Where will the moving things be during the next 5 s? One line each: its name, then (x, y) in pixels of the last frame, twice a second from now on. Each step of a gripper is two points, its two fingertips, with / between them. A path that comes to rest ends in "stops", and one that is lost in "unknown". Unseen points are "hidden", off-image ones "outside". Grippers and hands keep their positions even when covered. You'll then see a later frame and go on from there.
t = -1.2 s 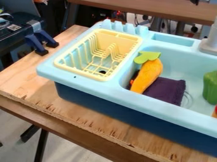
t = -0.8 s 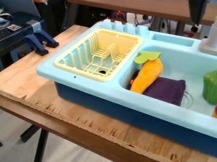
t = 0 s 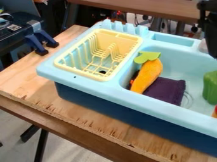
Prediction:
red hot sauce bottle: (216, 112) (216, 112) (215, 110) (215, 110) (215, 109) (215, 108) (214, 106) (214, 61) (201, 10) (168, 8) (133, 14)
black robot gripper: (215, 58)/(216, 66) (205, 83)/(216, 90) (202, 89)/(216, 97) (203, 92)/(216, 100) (210, 96)/(216, 101) (215, 98)/(216, 101) (215, 95)/(216, 98) outside outside outside outside

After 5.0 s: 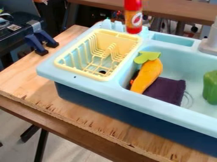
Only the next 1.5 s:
red hot sauce bottle: (133, 14) (118, 20) (116, 25) (120, 31)
black robot gripper: outside (111, 5)/(124, 5) (109, 15)/(121, 14) (113, 23)/(125, 22)

